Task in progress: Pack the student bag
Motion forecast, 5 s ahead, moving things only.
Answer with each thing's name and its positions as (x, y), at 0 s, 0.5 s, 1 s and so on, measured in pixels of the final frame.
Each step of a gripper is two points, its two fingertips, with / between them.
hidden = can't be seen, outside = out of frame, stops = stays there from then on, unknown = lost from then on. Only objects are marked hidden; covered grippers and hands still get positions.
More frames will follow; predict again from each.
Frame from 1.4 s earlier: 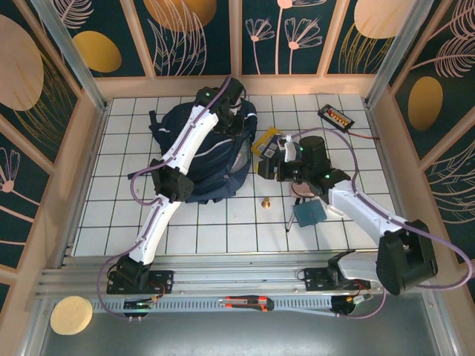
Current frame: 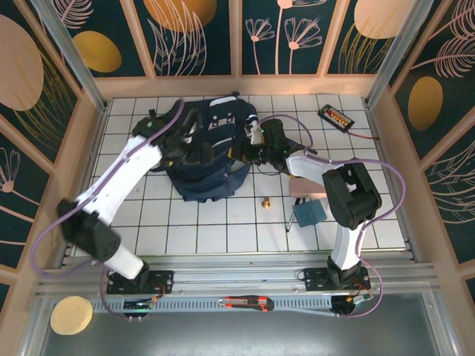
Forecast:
robot's left gripper: (178, 159)/(207, 159) (200, 192)/(220, 180) (205, 184)/(217, 179) (205, 182)/(210, 181) (203, 184)/(204, 183) (180, 190)/(180, 189) (183, 182)/(183, 182) (183, 192)/(183, 192) (165, 182)/(166, 182) (151, 173)/(155, 172) (180, 134)/(207, 143)
robot's right gripper: (228, 154)/(229, 155) (219, 153)/(220, 154) (211, 152)/(212, 152) (206, 154)/(207, 154) (209, 156)/(210, 156) (237, 141)/(238, 142) (235, 144)/(241, 149) (222, 149)/(223, 150) (228, 135)/(229, 136) (229, 134)/(230, 135) (220, 127)/(221, 128)

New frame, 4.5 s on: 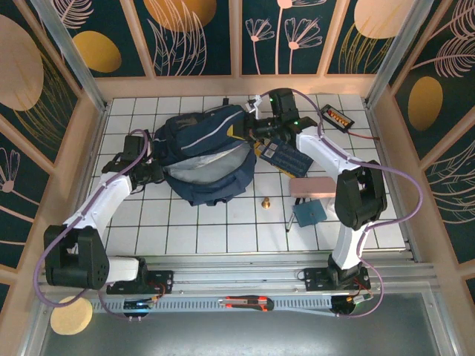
navy blue backpack: (205, 154) (205, 155) (206, 156) (207, 148) (206, 139) (206, 139) (206, 139) (207, 139) (210, 140) (215, 141) (215, 140)
dark blue book: (288, 156) (288, 156) (288, 156) (288, 156) (289, 156) (289, 156) (290, 154) (289, 143) (281, 128) (234, 138) (225, 143)
robot's left gripper: (151, 173)/(155, 172) (178, 133)/(205, 142) (206, 143)/(206, 143) (205, 133)/(206, 134) (218, 136)/(220, 136) (220, 137)/(221, 138) (221, 138)/(222, 138) (219, 131)/(220, 132) (219, 123)/(220, 123) (221, 117)/(223, 117) (220, 119)/(221, 119)
robot's right gripper: (229, 134)/(230, 135) (220, 127)/(221, 129) (214, 124)/(217, 129) (278, 125)/(290, 134) (306, 158)/(317, 167) (303, 158)/(313, 166) (306, 156)/(306, 156) (318, 138)/(319, 138) (306, 128)/(306, 128) (253, 138)/(253, 138) (226, 130)/(233, 137)

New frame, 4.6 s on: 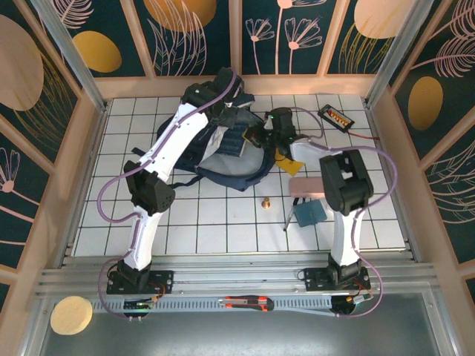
navy blue backpack: (216, 142) (214, 139) (213, 136) (212, 134) stops
dark blue book: (225, 139) (225, 144) (224, 148) (224, 151) (224, 151) (224, 151) (222, 151) (220, 151) (220, 152) hidden hidden
yellow book: (284, 151) (284, 151) (284, 151) (284, 150) (280, 147) (277, 144) stops
robot's left gripper: (222, 118)/(223, 118) (219, 118)/(220, 119) (223, 119)/(224, 120) (234, 128)/(235, 128) (235, 129)/(236, 130) (236, 131)/(237, 132) (233, 130)/(234, 130) (203, 117)/(226, 122) (235, 125)/(261, 129) (239, 143)/(257, 146) (240, 146)/(255, 148)
robot's right gripper: (245, 136)/(245, 136) (229, 133)/(237, 139) (280, 123)/(290, 132) (301, 158)/(310, 167) (296, 157)/(303, 163) (290, 155)/(291, 156) (295, 148)/(295, 148) (291, 133)/(299, 139) (293, 137)/(303, 142) (291, 139)/(299, 143) (288, 141)/(294, 144)

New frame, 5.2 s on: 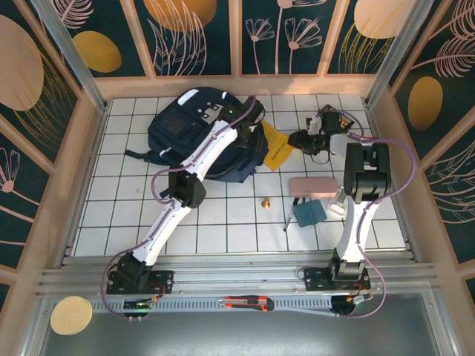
yellow book: (272, 145) (272, 145) (280, 139) (278, 124) (276, 109) (268, 96) (237, 95) (201, 96) (186, 110) (172, 124) (178, 129)
robot's left gripper: (240, 146)/(255, 148) (238, 145)/(256, 149) (230, 136)/(254, 141) (250, 117)/(272, 104) (260, 113)/(277, 94) (230, 111)/(252, 96) (151, 140)/(176, 126) (177, 147)/(178, 128) (175, 145)/(167, 128) (168, 139)/(168, 138) (178, 136)/(177, 135)
robot's right gripper: (287, 142)/(293, 146) (290, 144)/(291, 145) (296, 135)/(297, 135) (305, 105)/(305, 105) (288, 88)/(288, 89) (279, 78)/(279, 79) (245, 72)/(245, 73) (216, 84)/(216, 85) (190, 104)/(190, 105) (191, 115)/(191, 117) (231, 120)/(247, 129)

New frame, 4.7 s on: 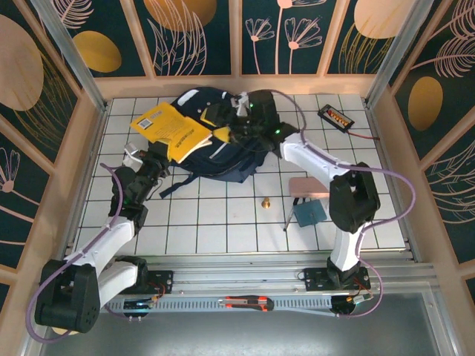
yellow book: (171, 132) (183, 126) (192, 123) (194, 125) (196, 124) (199, 120) (200, 121) (202, 127) (203, 124) (252, 132) (291, 139)
robot's left gripper: (169, 142)/(169, 140) (183, 134)/(183, 132) (186, 134)/(185, 133) (187, 131)/(187, 130) (191, 128)/(190, 127) (191, 126)/(190, 124) (192, 136)/(192, 135) (191, 138)/(192, 137) (193, 138)/(193, 136) (204, 147)/(229, 150) (227, 137)/(248, 148)
robot's right gripper: (203, 118)/(214, 132) (221, 132)/(233, 140) (211, 121)/(219, 131) (220, 103)/(234, 109) (206, 127)/(216, 134) (211, 122)/(211, 135) (222, 112)/(220, 123) (220, 119)/(222, 128) (219, 126)/(219, 126) (291, 133)/(292, 134) (299, 144)/(300, 145)

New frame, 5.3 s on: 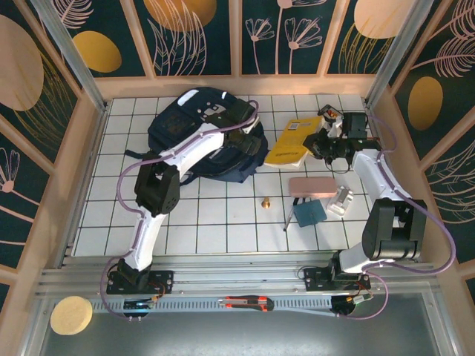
navy blue backpack: (208, 135) (208, 135) (209, 135) (217, 141) (217, 141) stops
yellow book: (294, 142) (293, 142) (290, 139) (246, 139) hidden hidden hidden hidden hidden hidden hidden
robot's left gripper: (235, 137)/(252, 146) (246, 146)/(247, 147) (244, 130)/(244, 130) (241, 116)/(241, 116) (241, 117)/(241, 117) (211, 138)/(236, 143) (166, 175)/(187, 162) (167, 168)/(175, 154) (176, 161)/(176, 160) (179, 155)/(179, 154) (181, 148)/(181, 147)
robot's right gripper: (302, 145)/(304, 146) (303, 145)/(304, 147) (299, 142)/(300, 144) (257, 140)/(257, 142) (238, 136)/(248, 147) (271, 141)/(288, 157) (256, 151)/(272, 164) (260, 134)/(277, 147) (276, 109)/(295, 120) (259, 130)/(280, 135) (231, 166)/(245, 169)

